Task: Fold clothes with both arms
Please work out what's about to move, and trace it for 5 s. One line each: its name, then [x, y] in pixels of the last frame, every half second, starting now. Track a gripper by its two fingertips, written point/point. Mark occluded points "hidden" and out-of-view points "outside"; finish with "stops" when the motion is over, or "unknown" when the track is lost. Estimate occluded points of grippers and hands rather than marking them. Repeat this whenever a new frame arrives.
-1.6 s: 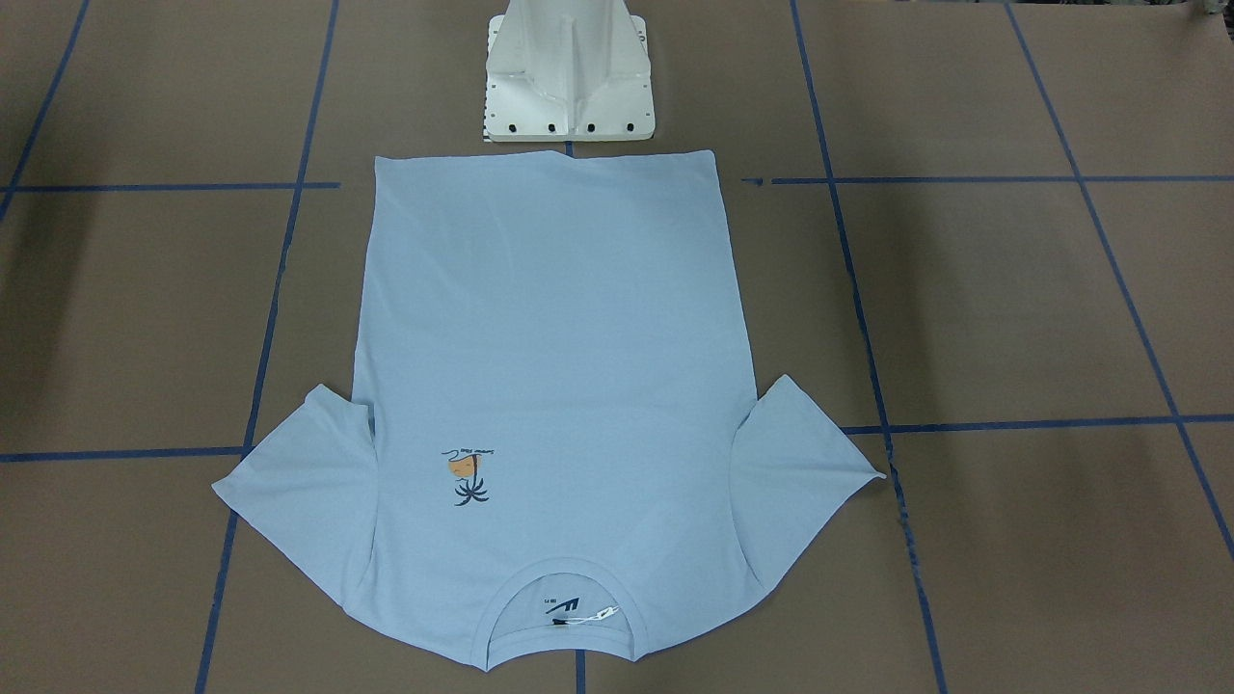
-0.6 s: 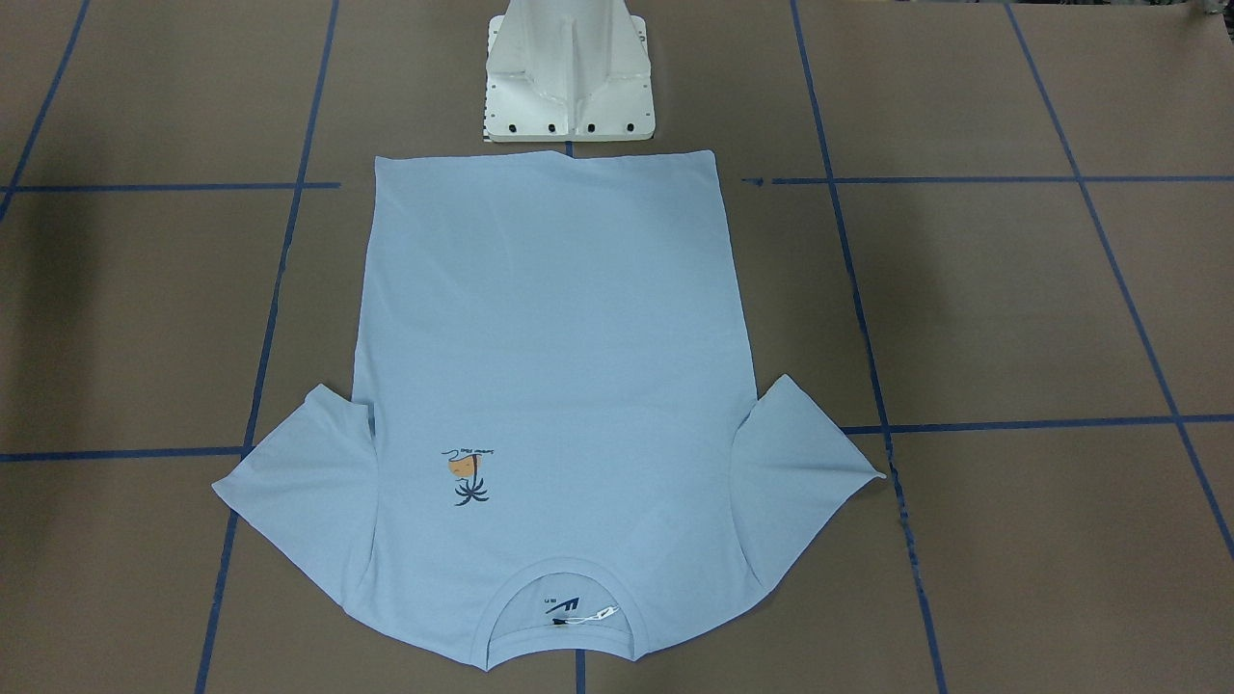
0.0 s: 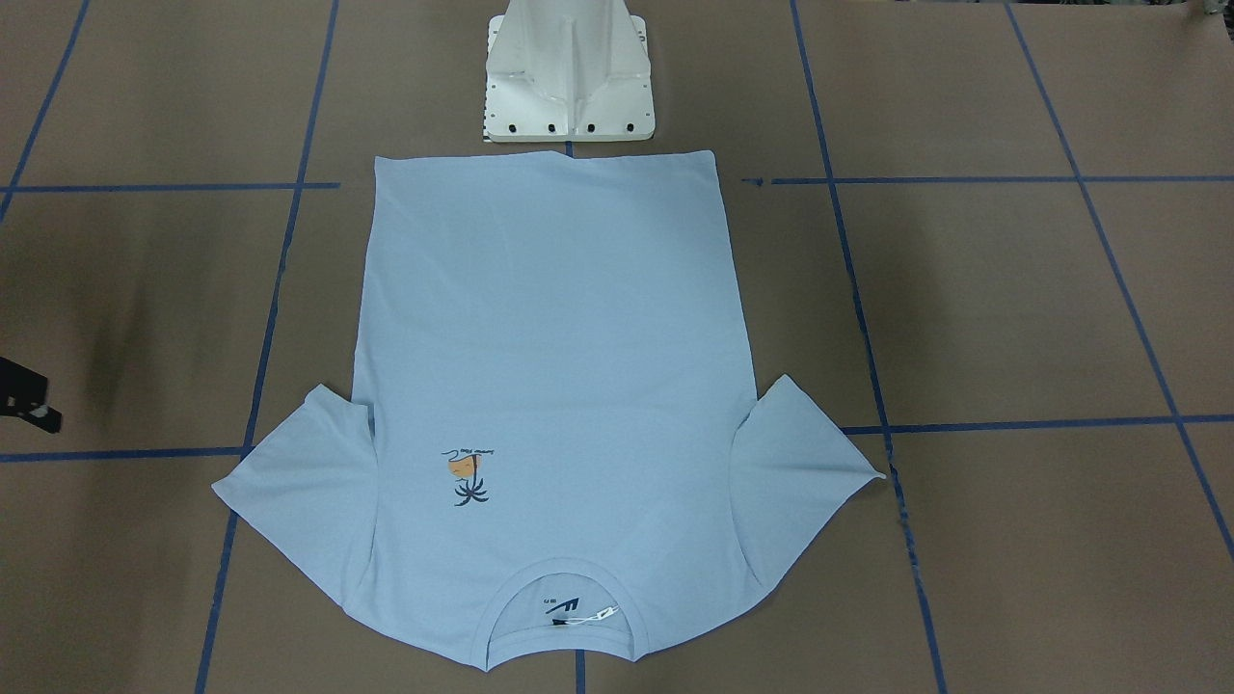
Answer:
robot's left gripper: outside outside outside/[1228, 350] outside/[1226, 349] outside/[1226, 349] outside/[1226, 349] outside/[1225, 348] outside/[1225, 348] outside/[1227, 348] outside/[1232, 355] [1204, 414]/[1124, 401]
robot's right gripper: [57, 428]/outside [222, 494]/[142, 517] [253, 490]/[176, 511] [263, 479]/[188, 495] [261, 478]/[196, 491] [237, 487]/[234, 488] [262, 483]/[261, 483] [384, 461]/[383, 461] [460, 527]/[457, 527] [499, 525]/[438, 537] [489, 462]/[409, 468]

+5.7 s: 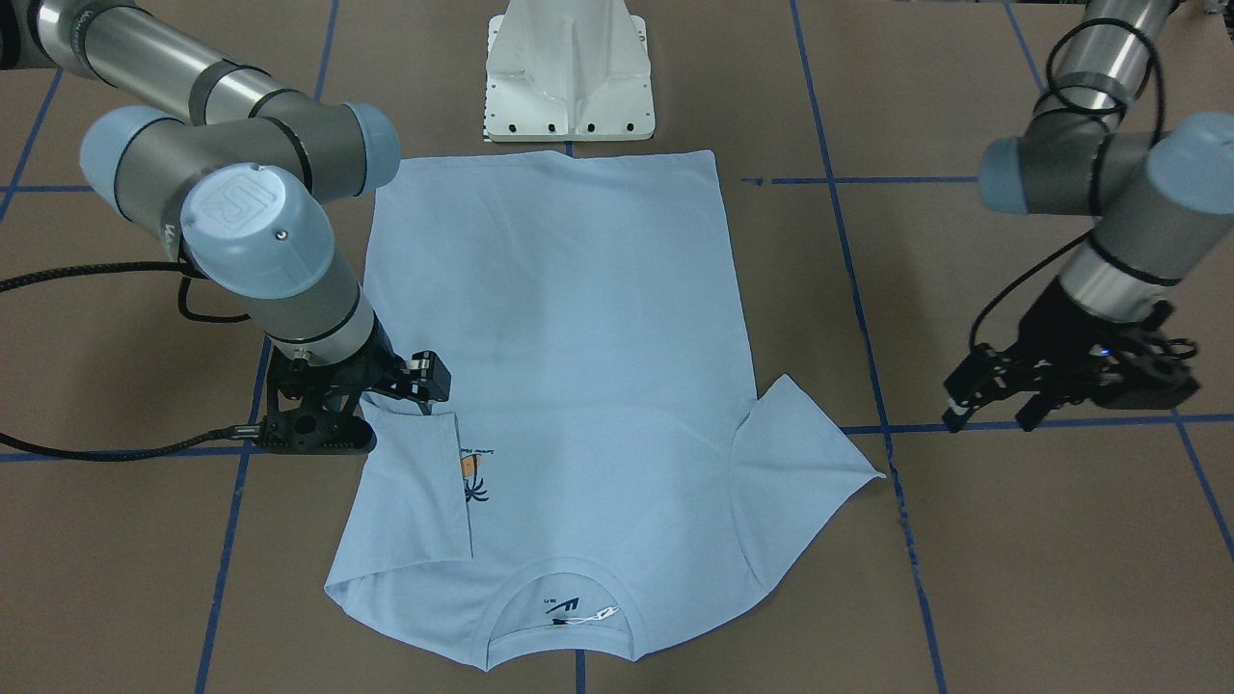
robot's left gripper: [958, 450]/[890, 452] [927, 489]/[863, 492] [897, 480]/[837, 480] [893, 481]/[840, 481] [878, 486]/[851, 486] [858, 486]/[855, 486] [827, 467]/[826, 467] [708, 495]/[707, 495] [683, 541]/[682, 541] [690, 547]/[665, 552] [718, 504]/[645, 509]

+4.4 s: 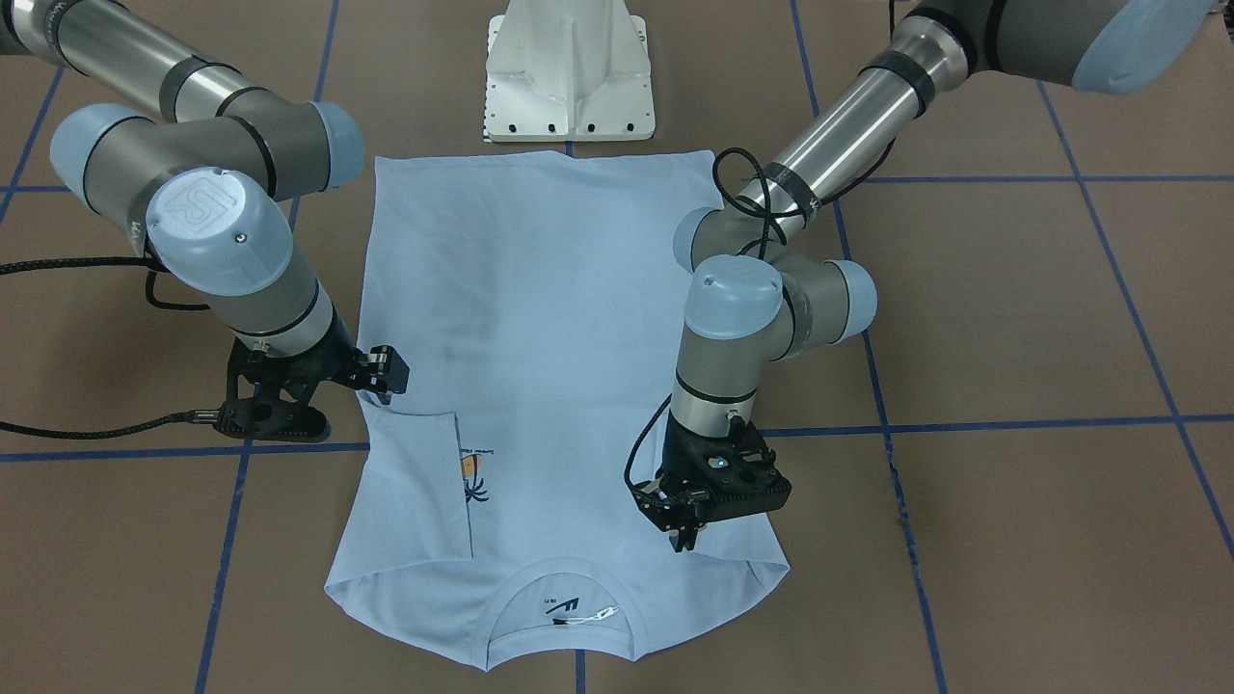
robot's left gripper: [687, 548]/[671, 551] [705, 519]/[636, 526] [780, 429]/[706, 427] [819, 341]/[744, 334] [820, 332]/[744, 323] [815, 327]/[739, 318] [812, 323]/[736, 313] [812, 322]/[736, 311] [821, 320]/[745, 312] [795, 232]/[734, 235] [735, 166]/[684, 178]
robot's right gripper: [387, 397]/[306, 393] [390, 396]/[312, 394] [420, 342]/[349, 339] [436, 217]/[373, 214] [437, 162]/[379, 157] [418, 169]/[360, 161] [411, 176]/[355, 167] [392, 176]/[378, 173] [390, 171]/[389, 171] [402, 158]/[400, 158] [406, 157]/[405, 157]

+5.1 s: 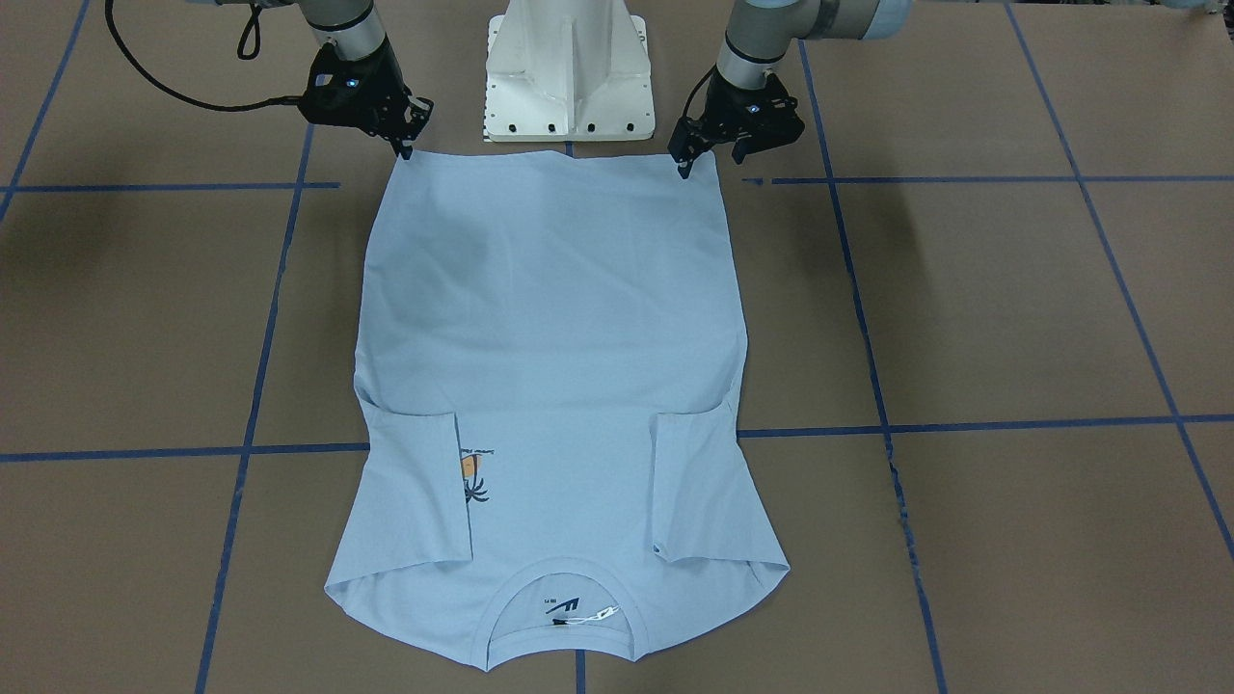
light blue T-shirt: [555, 411] [555, 411] [555, 410] [558, 397] [562, 383] [565, 370] [563, 335] [561, 298] [559, 267] [561, 298] [563, 329]
robot's left gripper: [733, 164]/[683, 177] [730, 155]/[685, 170] [729, 155]/[688, 170] [710, 161]/[696, 167] [700, 154]/[699, 154] [714, 114]/[713, 114] [718, 57]/[717, 57] [713, 12]/[712, 12] [735, 59]/[734, 59] [748, 114]/[746, 114] [765, 182]/[763, 183]
robot's right gripper: [406, 158]/[405, 157] [408, 158]/[407, 158] [408, 159]/[407, 159] [408, 159]/[407, 159] [409, 155]/[408, 155] [399, 115]/[397, 115] [376, 51]/[375, 51] [362, 24]/[361, 24] [375, 76]/[373, 76] [376, 186]/[374, 186] [368, 261]/[367, 261]

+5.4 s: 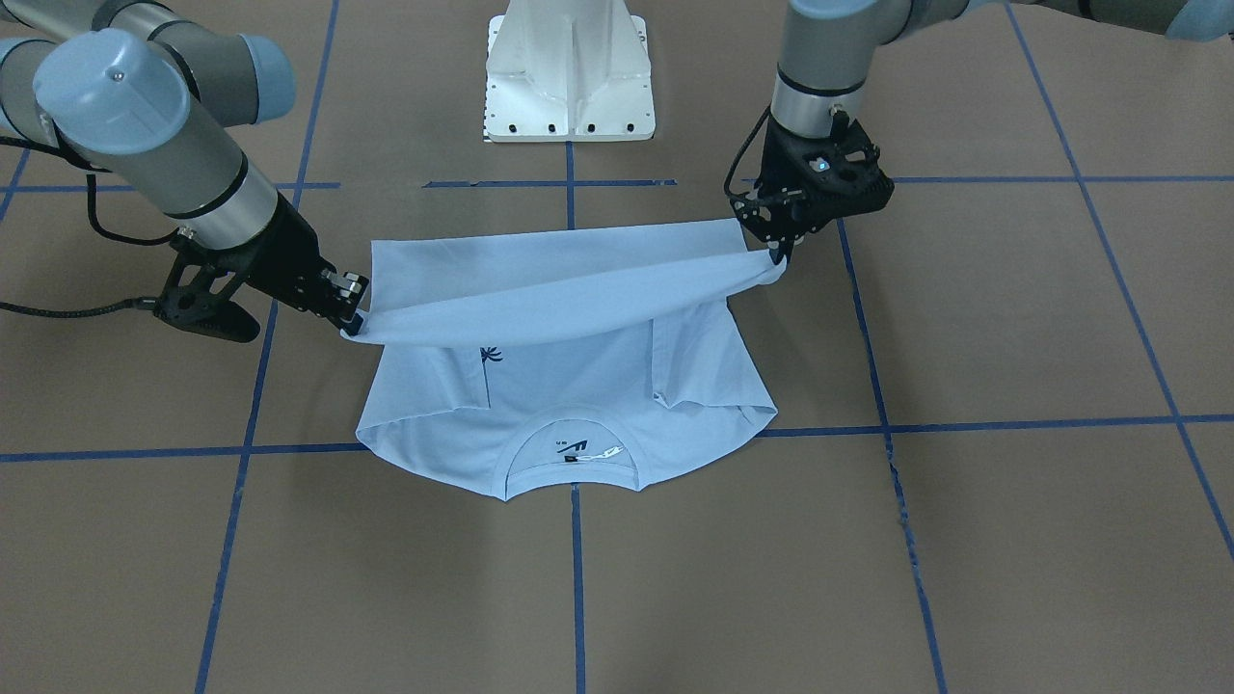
light blue T-shirt: [565, 353] [565, 356] [565, 359] [565, 359] [565, 359] [565, 359] [565, 359] [565, 359] [565, 359] [559, 351] [531, 316]
robot's left gripper: [779, 263]/[777, 263] [791, 362]/[790, 362] [781, 376]/[779, 377] [776, 379]/[772, 379] [791, 381]/[748, 390] [798, 366]/[729, 378] [794, 358]/[724, 369] [792, 351]/[721, 361] stops
robot's right gripper: [357, 330]/[355, 330] [361, 396]/[360, 395] [362, 418]/[361, 418] [369, 419]/[365, 418] [391, 424]/[334, 411] [413, 359]/[349, 350] [414, 296]/[354, 289] [411, 282]/[352, 276] [406, 280]/[361, 276] [393, 272]/[392, 272] [387, 228]/[386, 228]

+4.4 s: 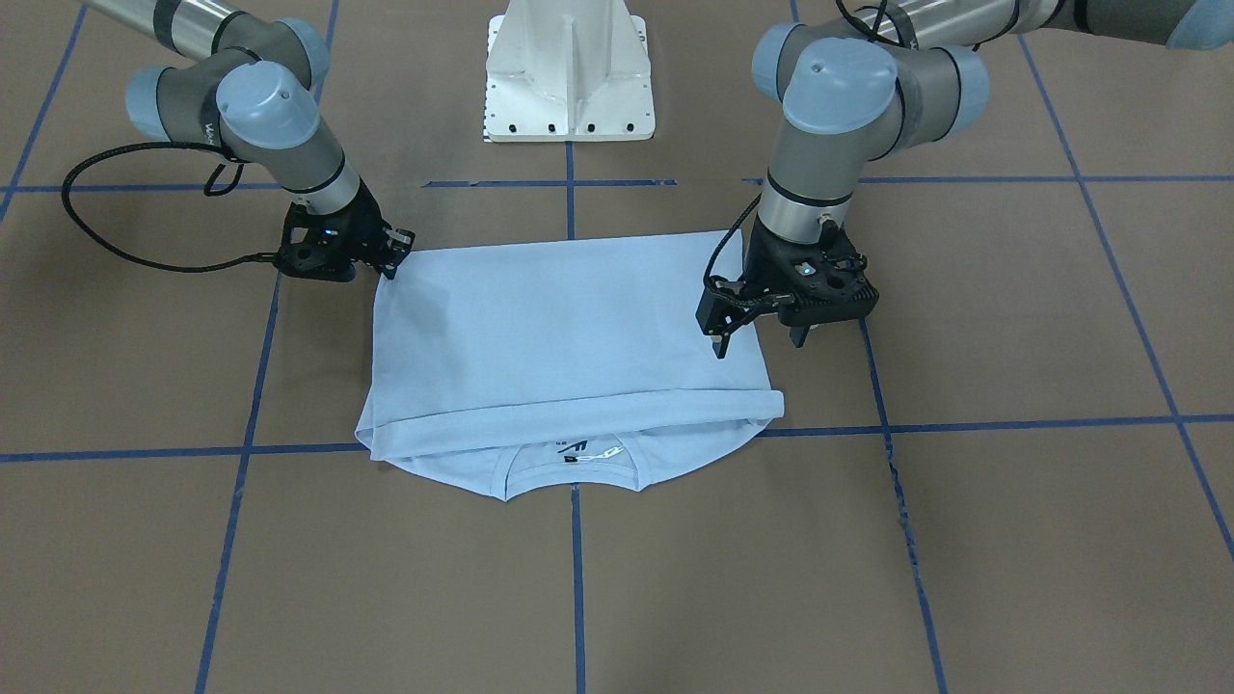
light blue T-shirt: [565, 359] [538, 324] [510, 289] [487, 259] [484, 254] [484, 254] [484, 254] [484, 254] [484, 254] [484, 254] [505, 279]
robot's left gripper: [792, 346]/[720, 355] [792, 346]/[721, 355] [794, 346]/[723, 356] [795, 345]/[724, 355] [785, 332]/[714, 340] [736, 254]/[676, 265] [698, 203]/[648, 225] [692, 191]/[647, 216] [695, 204]/[655, 226] [682, 213]/[669, 221] [683, 226]/[682, 226]
robot's right gripper: [394, 275]/[386, 275] [391, 244]/[390, 244] [374, 170]/[373, 170] [376, 112]/[375, 112] [405, 101]/[368, 100] [432, 134]/[373, 140] [430, 160]/[368, 170] [441, 167]/[379, 177] stops

